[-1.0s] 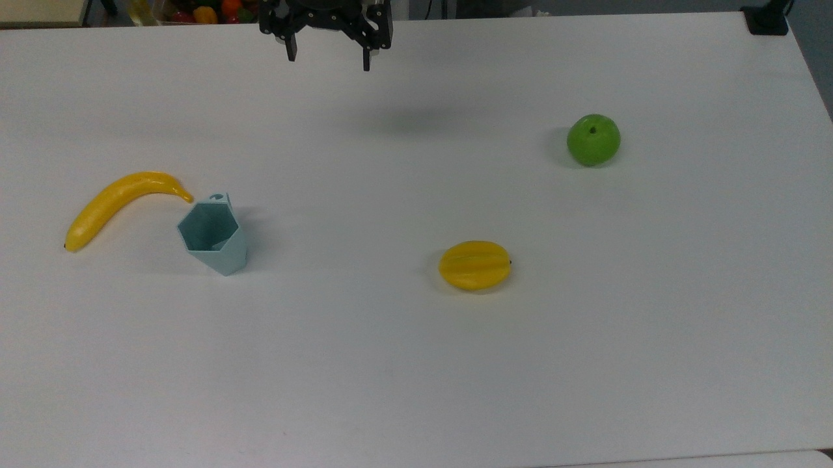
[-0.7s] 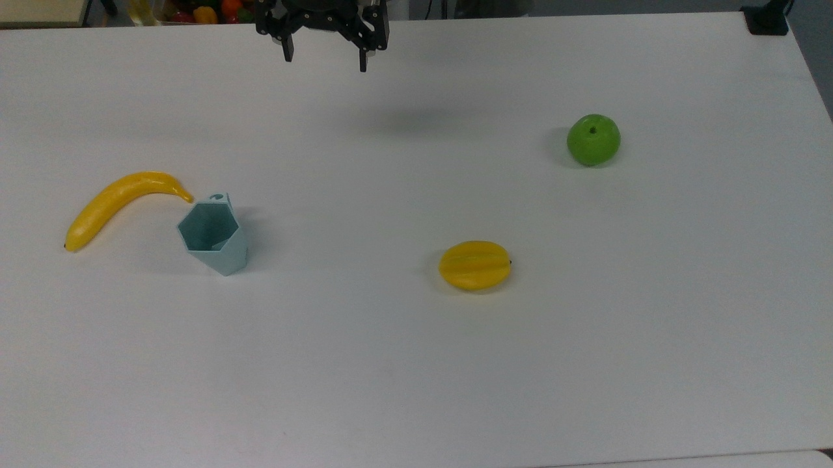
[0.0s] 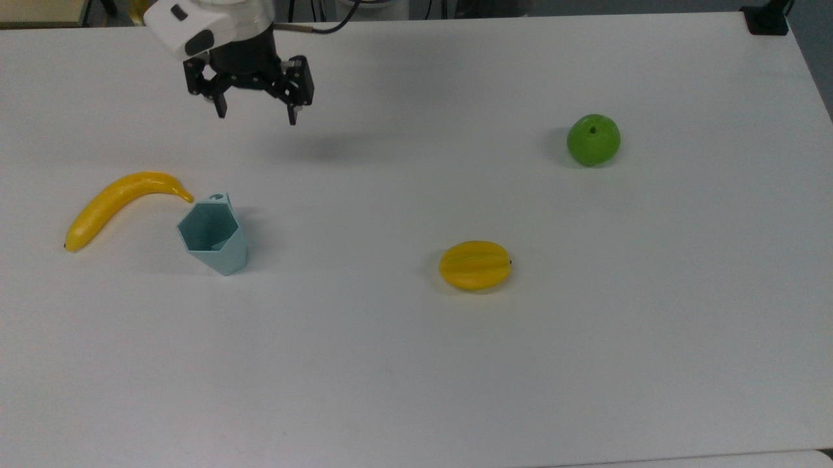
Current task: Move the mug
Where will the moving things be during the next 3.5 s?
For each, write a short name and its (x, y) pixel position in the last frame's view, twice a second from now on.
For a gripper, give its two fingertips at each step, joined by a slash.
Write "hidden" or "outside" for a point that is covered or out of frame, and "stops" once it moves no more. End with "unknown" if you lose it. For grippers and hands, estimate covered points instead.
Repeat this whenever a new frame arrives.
light blue hexagonal mug: (215, 235) (215, 235) (215, 235) (230, 246) (297, 216) (325, 169) (328, 161) (328, 161)
gripper: (226, 116)/(289, 122) (197, 172)/(253, 180) (209, 206)/(246, 211) (230, 220)/(245, 222) (297, 192)/(312, 194) (326, 145)/(339, 147) (308, 110)/(362, 118) (295, 44)/(360, 55)

